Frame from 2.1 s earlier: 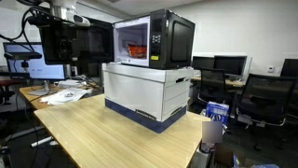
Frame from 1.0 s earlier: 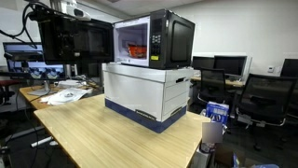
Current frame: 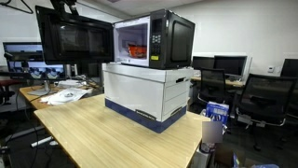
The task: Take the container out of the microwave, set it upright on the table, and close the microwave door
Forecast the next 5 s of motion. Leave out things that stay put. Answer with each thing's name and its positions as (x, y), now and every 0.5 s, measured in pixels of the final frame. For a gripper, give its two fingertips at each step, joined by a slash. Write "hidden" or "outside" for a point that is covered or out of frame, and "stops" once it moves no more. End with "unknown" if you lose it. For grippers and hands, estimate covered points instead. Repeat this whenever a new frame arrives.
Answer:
black robot gripper: (76, 16)/(63, 19) (73, 10)/(60, 11) (70, 5)/(57, 3) (90, 10)/(81, 12) (107, 23)/(97, 26) (119, 35)/(108, 36) (126, 39)/(114, 40) (130, 41)/(118, 42) (133, 39)/(122, 41) (136, 34)/(125, 37) (135, 40)/(123, 43)

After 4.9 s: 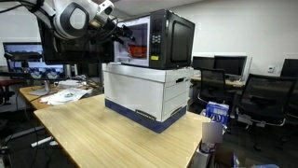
red instant noodle bowl: (138, 51) (138, 51) (138, 51) (138, 51) (138, 51) (139, 51) (139, 51) (140, 51) (142, 51) (144, 51) (145, 49)
black robot gripper: (135, 40)/(123, 43) (135, 40)/(123, 43) (136, 40)/(125, 43) (137, 41)/(126, 45) (139, 39)/(128, 44) (139, 39)/(127, 45) (137, 42)/(125, 48) (136, 45)/(125, 51) (140, 45)/(131, 49) (142, 45)/(137, 47) (141, 45)/(139, 47)

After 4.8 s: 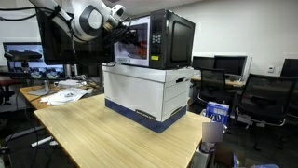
red instant noodle bowl: (144, 49) (145, 48) (138, 47) (126, 56) (112, 84) (86, 118) (81, 118) stops
black robot gripper: (141, 45)/(139, 46) (141, 46)/(139, 48) (130, 45)/(128, 47) (118, 53)/(115, 55) (105, 62)/(102, 64) (102, 57)/(97, 60) (98, 56)/(88, 57) (91, 59)/(80, 59) (92, 50)/(80, 52) (90, 28)/(78, 30) (93, 19)/(86, 22)

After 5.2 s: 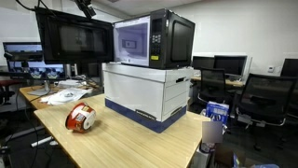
black microwave door: (75, 38) (75, 38) (75, 38) (75, 38) (75, 38) (75, 38) (75, 38) (75, 38) (75, 38) (76, 38) (82, 37)
black robot gripper: (94, 16)/(89, 19) (95, 11)/(89, 14) (94, 9)/(88, 11) (92, 9)/(85, 8) (95, 8)/(86, 6) (90, 2)/(79, 1) (78, 4)/(67, 3) (67, 7)/(56, 6) (66, 12)/(55, 13) (73, 17)/(62, 19) (75, 16)/(65, 18)

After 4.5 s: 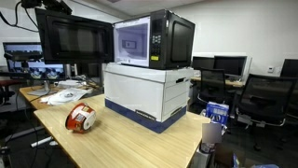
black microwave door: (75, 38) (81, 37) (87, 37) (93, 36) (107, 37) (120, 39) (128, 40) stops
black robot gripper: (73, 17)/(61, 19) (75, 16)/(64, 18) (78, 15)/(67, 17) (81, 14)/(71, 17) (100, 20)/(91, 21) (118, 25)/(111, 25) (130, 29)/(123, 29) (132, 31)/(124, 31) (127, 35)/(118, 36) (116, 42)/(108, 42) (103, 58)/(95, 57)

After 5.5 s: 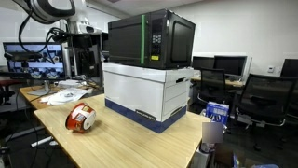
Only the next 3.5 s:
red instant noodle bowl: (81, 118) (81, 118) (81, 118) (81, 118) (87, 119) (92, 121) (95, 122) (98, 123)
black robot gripper: (93, 71)/(84, 71) (87, 81)/(81, 84) (84, 89)/(78, 94) (83, 95)/(75, 102) (89, 97)/(82, 105) (92, 95)/(86, 102) (90, 91)/(84, 94) (89, 87)/(82, 87)

